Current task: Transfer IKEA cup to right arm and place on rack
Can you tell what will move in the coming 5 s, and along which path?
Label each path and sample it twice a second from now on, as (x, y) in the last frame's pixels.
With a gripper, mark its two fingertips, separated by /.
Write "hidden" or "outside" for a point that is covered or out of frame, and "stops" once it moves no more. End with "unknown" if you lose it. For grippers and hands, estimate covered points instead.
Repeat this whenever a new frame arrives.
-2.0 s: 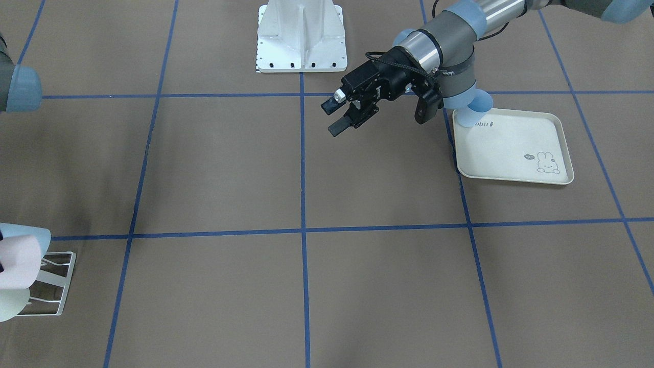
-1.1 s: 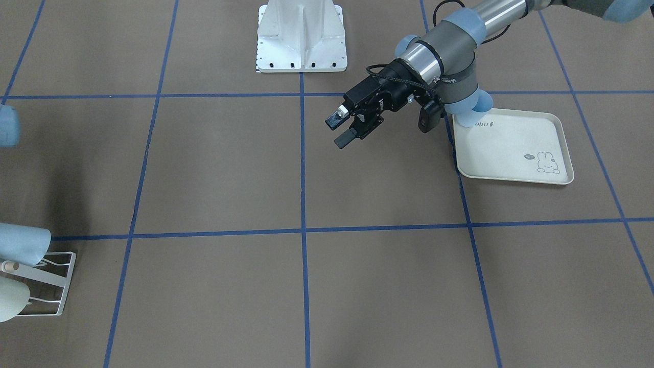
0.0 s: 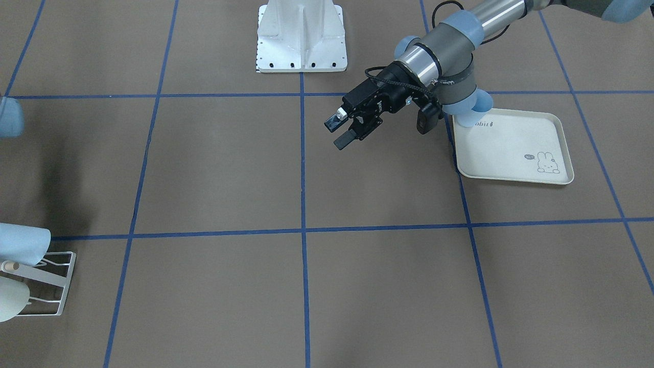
robot's left gripper: (336, 146)/(327, 129) (336, 146)/(327, 128) (346, 153)/(337, 136) (419, 180)/(401, 165) (508, 174)/(478, 165) (537, 141)/(500, 137) (513, 122)/(480, 118) (506, 111)/(474, 108) (509, 105)/(478, 104) (499, 106)/(477, 105) (485, 100)/(484, 100)
robot's right gripper: outside outside outside outside outside outside (14, 259)/outside (36, 234)/outside (46, 231)/outside (56, 228)/(4, 230) (66, 228)/(16, 229)

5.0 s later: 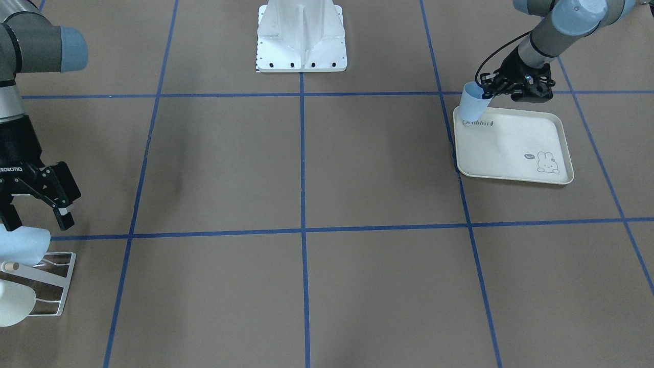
light blue cup: (474, 102) (472, 108) (439, 113) (382, 117) (355, 103) (336, 84) (323, 61) (316, 50) (313, 45) (309, 40) (308, 37)
robot's left gripper: (486, 100)/(484, 100) (493, 103)/(492, 103) (441, 117)/(440, 117) (388, 113)/(387, 113) (358, 113)/(357, 112) (330, 81)/(330, 80) (317, 63)/(318, 62) (314, 56)/(314, 55) (309, 50)/(309, 49) (307, 47)/(307, 45) (304, 45)/(304, 43)
robot's right gripper: (66, 228)/(17, 229) (98, 220)/(52, 223) (177, 163)/(142, 172) (247, 80)/(221, 98) (283, 34)/(264, 58) (299, 47)/(282, 65) (301, 53)/(288, 67) (301, 52)/(289, 66) stops

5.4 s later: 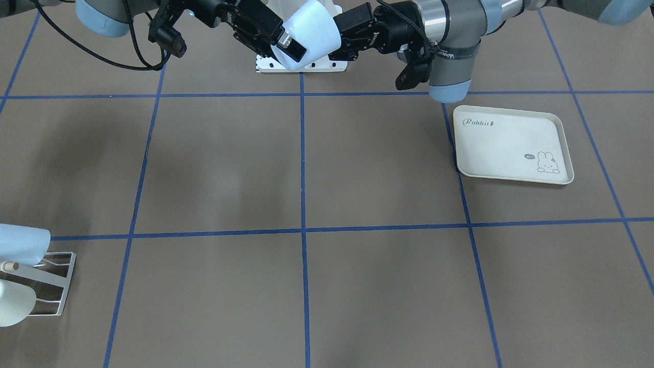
light blue cup: (307, 35) (261, 81) (215, 127) hidden hidden hidden hidden hidden hidden hidden hidden
robot's left gripper: (303, 48)/(304, 41) (321, 65)/(326, 40) (351, 92)/(357, 69) (360, 114)/(364, 92) (362, 122)/(365, 101) (363, 125)/(365, 104) (363, 125)/(365, 105) (363, 126)/(365, 105) (363, 126)/(365, 105) (362, 126)/(364, 106) (366, 131)/(367, 111)
robot's right gripper: (303, 56)/(296, 65) (297, 58)/(290, 69) (230, 123)/(219, 134) (71, 265)/(47, 260) outside outside outside outside outside outside outside

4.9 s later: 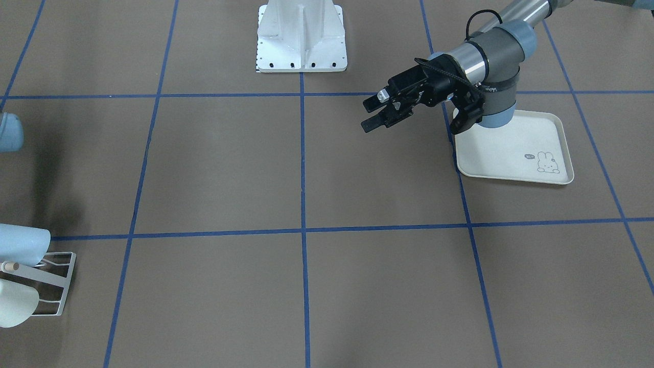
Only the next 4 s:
robot's left gripper: (363, 128)/(365, 108) (406, 163)/(405, 142) (525, 212)/(508, 198) outside/(653, 227) outside outside outside outside outside

